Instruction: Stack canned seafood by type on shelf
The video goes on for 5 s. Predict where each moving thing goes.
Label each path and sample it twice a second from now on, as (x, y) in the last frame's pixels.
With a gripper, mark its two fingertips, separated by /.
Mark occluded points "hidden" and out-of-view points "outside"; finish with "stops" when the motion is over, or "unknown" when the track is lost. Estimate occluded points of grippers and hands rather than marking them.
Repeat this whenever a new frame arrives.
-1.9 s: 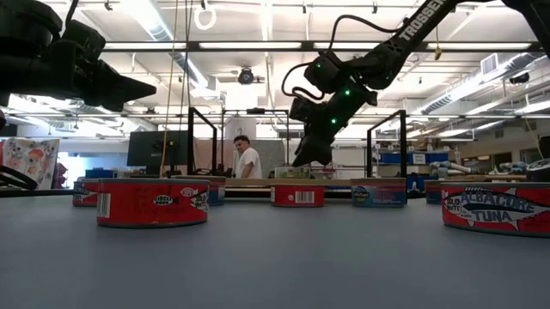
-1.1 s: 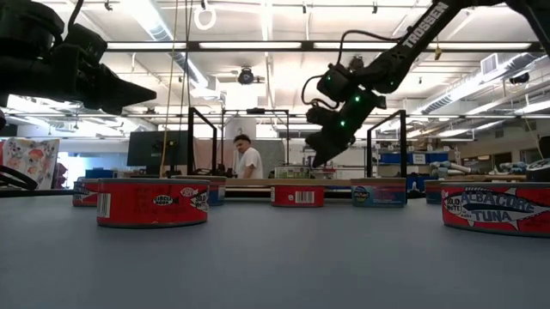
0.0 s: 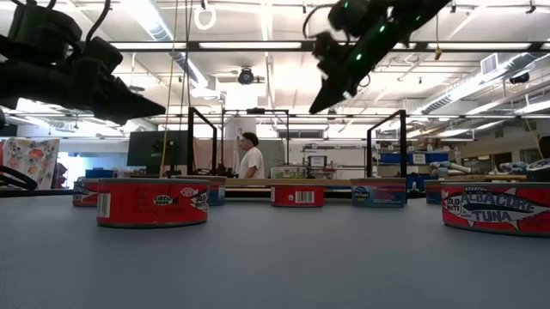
robot's left gripper: (165, 110)/(165, 110) (171, 110)/(171, 110) (178, 118)/(178, 118) (183, 117)/(183, 117) (196, 122)/(196, 122) (200, 130)/(200, 130) (201, 130)/(201, 130) (203, 126)/(203, 126) (203, 119)/(203, 119) (192, 112)/(192, 112) (189, 113)/(189, 113)
robot's right gripper: (311, 111)/(311, 111) (354, 95)/(354, 95) (401, 129)/(401, 129) (399, 146)/(399, 146) (397, 147)/(397, 147) (394, 147)/(394, 147) (391, 146)/(391, 146) (389, 143)/(389, 143) (394, 141)/(394, 141) (409, 118)/(407, 122) outside

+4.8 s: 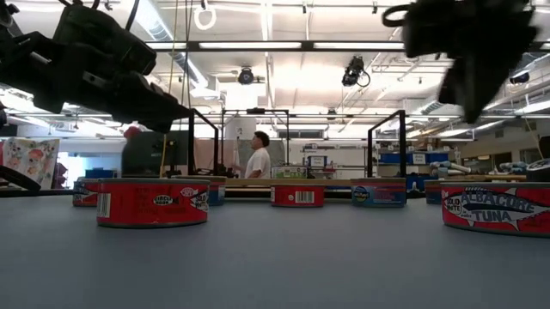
blue and pink tuna can: hidden hidden hidden hidden hidden (403, 195) (346, 195) (324, 196) (321, 196) (321, 193) (324, 183)
robot's left gripper: (188, 112)/(187, 111) (190, 113)/(189, 113) (189, 115)/(189, 115) (189, 115)/(189, 115) (191, 117)/(191, 117) (191, 121)/(191, 121) (187, 120)/(187, 120) (187, 109)/(186, 109) (203, 120)/(203, 120) (235, 148)/(234, 148) (240, 141)/(240, 140)
robot's right gripper: (488, 110)/(480, 122) outside outside outside (511, 182)/(511, 182) (404, 175)/(405, 175) (349, 178)/(349, 179) (329, 164)/(330, 166) (322, 145)/(324, 152) (331, 181)/(331, 183) (337, 183)/(338, 184)

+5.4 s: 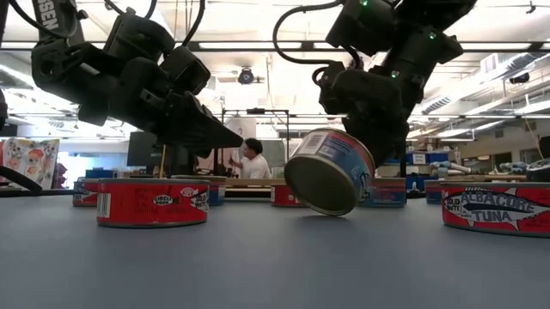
blue and pink tuna can: (329, 172) (318, 181) (305, 197) (305, 197) (304, 197) (307, 192) (322, 173) (315, 185) (308, 197) stops
robot's left gripper: (240, 140)/(240, 140) (240, 140)/(240, 140) (240, 140)/(240, 140) (237, 132)/(236, 132) (235, 126)/(235, 126) (237, 114)/(237, 114) (246, 127)/(246, 127) stops
robot's right gripper: (343, 188)/(344, 188) (343, 189)/(345, 190) (339, 188)/(341, 189) (319, 168)/(320, 168) (317, 169)/(317, 170) (320, 171)/(320, 172) (328, 184)/(329, 184) (332, 189)/(332, 189) (343, 196)/(343, 197) (324, 165)/(324, 167) (318, 151)/(319, 156)

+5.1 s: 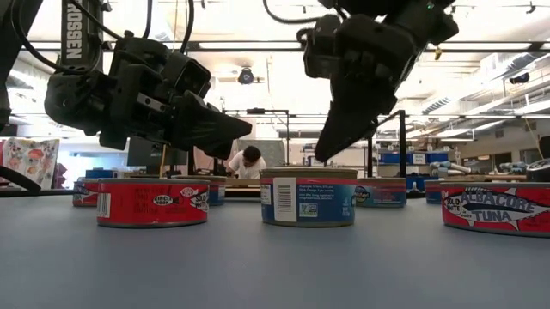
blue and pink tuna can: (308, 197) (312, 196) (310, 184) (309, 177) stops
robot's left gripper: (248, 127)/(248, 127) (248, 130)/(247, 130) (248, 131)/(247, 131) (248, 131)/(247, 131) (247, 131)/(247, 131) (249, 137)/(249, 137) (251, 142)/(250, 142) stops
robot's right gripper: (319, 156)/(320, 161) (317, 179)/(317, 180) (335, 195)/(336, 195) (349, 166)/(355, 173) (346, 147)/(361, 161) (339, 130)/(362, 152) (324, 130)/(353, 153) (326, 158)/(355, 166) (319, 141)/(352, 155) (302, 168)/(341, 174) (289, 160)/(327, 169)

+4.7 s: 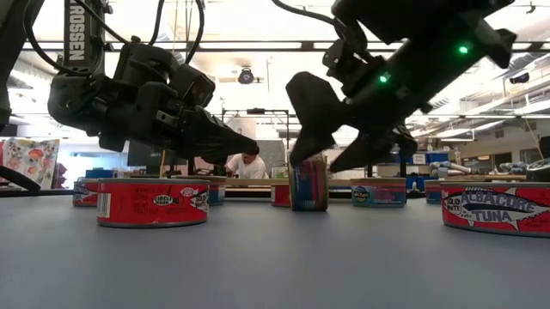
blue and pink tuna can: (308, 178) (313, 179) (323, 179) (322, 163) (319, 116) (327, 136) (338, 156) (339, 162) (336, 168) stops
robot's right gripper: (292, 160)/(331, 169) (294, 168)/(332, 173) (322, 178)/(348, 169) (328, 168)/(338, 159) (328, 116)/(328, 103) (334, 136)/(332, 126) (345, 156)/(342, 146) (345, 164)/(344, 154) (344, 169)/(342, 150) (334, 151)/(337, 140) (325, 144)/(326, 144)

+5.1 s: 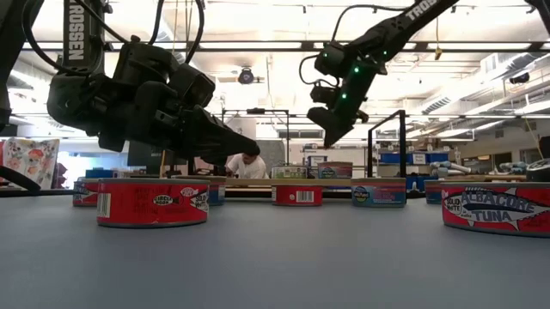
robot's left gripper: (253, 144)/(253, 144) (253, 145)/(253, 144) (253, 145)/(253, 144) (253, 144)/(253, 144) (253, 144)/(253, 144) (253, 145)/(253, 145) (253, 146)/(253, 146) (253, 146)/(252, 146) (253, 143)/(253, 143) (242, 129)/(242, 129) (182, 137)/(182, 137)
robot's right gripper: (326, 147)/(326, 147) (329, 160)/(329, 160) (337, 165)/(338, 165) (333, 164)/(333, 164) (338, 166)/(339, 165) (336, 159)/(336, 159) (312, 145)/(312, 145) (273, 95)/(273, 96) (300, 75)/(300, 75) (330, 60)/(330, 61) (332, 45)/(332, 46)

